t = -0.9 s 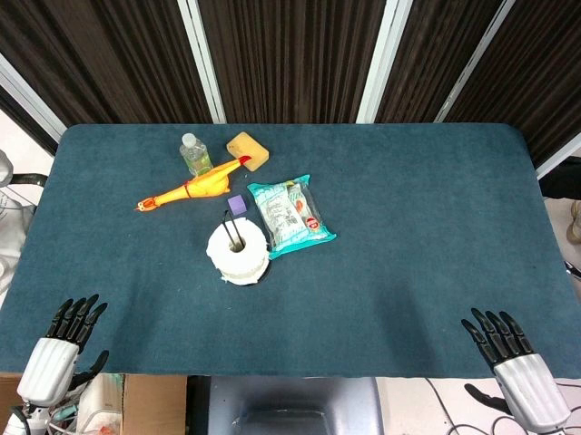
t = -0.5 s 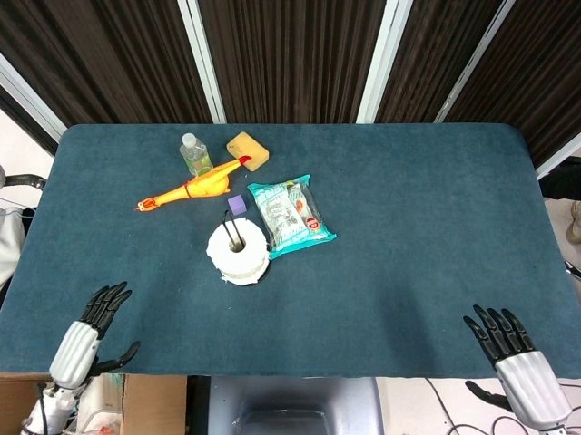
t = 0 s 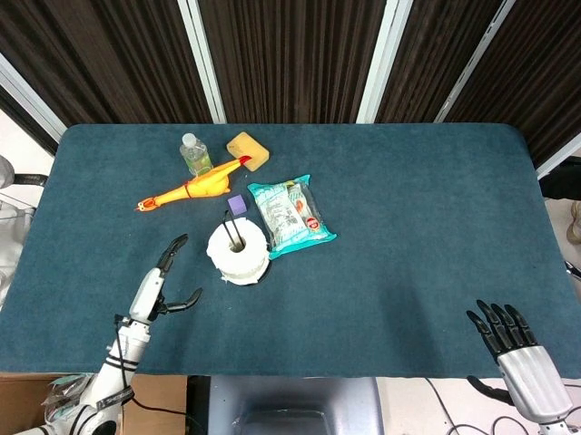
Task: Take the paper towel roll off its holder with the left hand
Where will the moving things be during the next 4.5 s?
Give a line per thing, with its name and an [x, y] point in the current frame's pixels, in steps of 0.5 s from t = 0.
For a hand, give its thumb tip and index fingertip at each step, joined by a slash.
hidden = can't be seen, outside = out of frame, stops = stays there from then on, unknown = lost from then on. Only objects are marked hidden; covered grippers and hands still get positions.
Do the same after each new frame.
white paper towel roll: [239, 252] [240, 252] [247, 250] [242, 239] [232, 217] [173, 183] [142, 216] [166, 248] [184, 262] [181, 259]
black wire towel holder: [241, 250] [241, 250] [247, 247] [246, 245] [246, 241] stops
left robot hand: [201, 289]/[187, 237] [234, 278]/[220, 230] [248, 273]/[231, 225] [244, 261]/[224, 214] [233, 243]/[210, 192] [177, 218]/[141, 157] [148, 243]/[116, 193] [169, 272]/[148, 225] [177, 287]/[160, 240] [160, 285]/[141, 238]
right robot hand: [468, 378]/[468, 312] [471, 377]/[472, 311] [477, 377]/[479, 309] [478, 378]/[480, 310] [478, 379]/[481, 311] [477, 380]/[480, 313] [472, 383]/[471, 316] stops

